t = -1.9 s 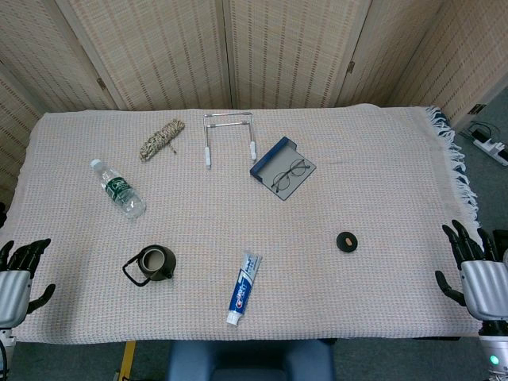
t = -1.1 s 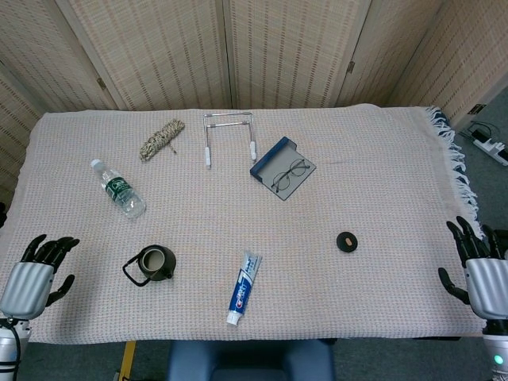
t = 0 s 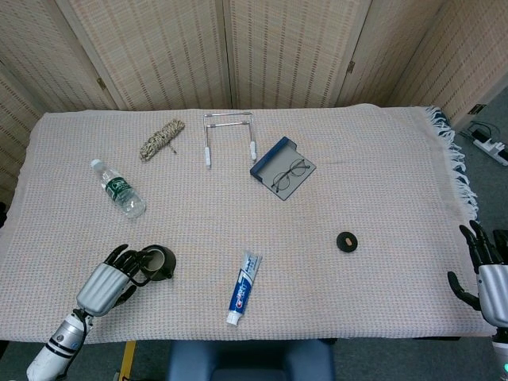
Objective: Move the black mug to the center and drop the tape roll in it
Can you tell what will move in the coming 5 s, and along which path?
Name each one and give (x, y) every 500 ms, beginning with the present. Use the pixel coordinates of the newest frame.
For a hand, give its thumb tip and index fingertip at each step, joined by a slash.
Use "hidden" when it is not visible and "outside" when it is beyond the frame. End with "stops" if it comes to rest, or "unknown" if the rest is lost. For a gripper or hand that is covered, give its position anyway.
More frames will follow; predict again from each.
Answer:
black teapot-style mug with handle: (152, 264) (152, 264) (154, 264) (155, 263) (159, 265) (179, 252) (208, 235) (229, 221) (230, 218) stops
left robot hand: (134, 287)/(154, 254) (138, 280)/(146, 266) (145, 276)/(150, 265) (148, 268)/(153, 258) (156, 255)/(163, 245) (179, 237)/(186, 227) (212, 221)/(219, 210) (235, 208)/(243, 195) (235, 208)/(245, 186) (222, 210)/(233, 181) (167, 213)/(176, 179)
right robot hand: (450, 273)/(460, 226) (452, 273)/(463, 226) (454, 273)/(465, 226) (454, 272)/(465, 225) (453, 270)/(464, 223) (456, 269)/(468, 223) (462, 270)/(477, 224) (469, 270)/(485, 223) (469, 268)/(485, 222) (466, 267)/(480, 221) (449, 262)/(455, 216)

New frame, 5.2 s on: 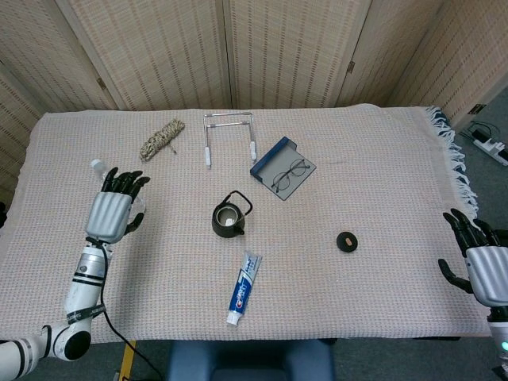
black tape-like disc with tan centre: (347, 242) (347, 242) (347, 242) (347, 242) (347, 242) (347, 242) (347, 242) (345, 241) (315, 232) (264, 222) hidden
left robot hand: (141, 214)/(149, 179) (92, 238)/(95, 204) (74, 249)/(76, 215) (71, 253)/(74, 219) (71, 254)/(74, 219) (71, 255)/(73, 219) (69, 256)/(71, 221) (69, 257)/(69, 221) (68, 255)/(69, 220) (65, 254)/(66, 219) (63, 257)/(64, 221)
right robot hand: (441, 260)/(444, 214) (406, 257)/(399, 215) (370, 253)/(355, 221) (354, 251)/(339, 225) (350, 251)/(337, 230) (349, 252)/(337, 231) (348, 253)/(336, 232) (347, 252)/(335, 231) (318, 243)/(303, 221) (266, 233)/(250, 210) (231, 228)/(218, 208)

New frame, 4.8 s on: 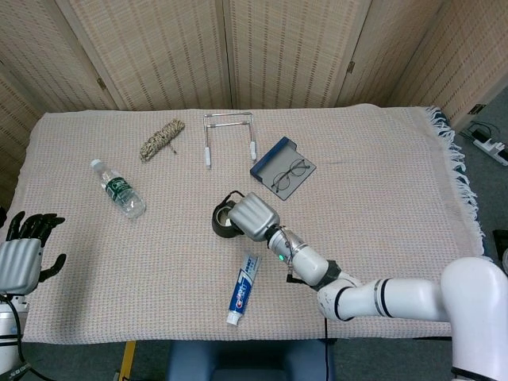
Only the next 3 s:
black tape-like disc with tan centre: (240, 221) hidden hidden hidden hidden (228, 215) (228, 215)
right robot hand: (240, 231)/(227, 207) (224, 226)/(211, 208) (222, 226)/(209, 207) (220, 228)/(205, 207) (218, 231)/(207, 216) (243, 232)/(227, 212) (282, 230)/(256, 198)

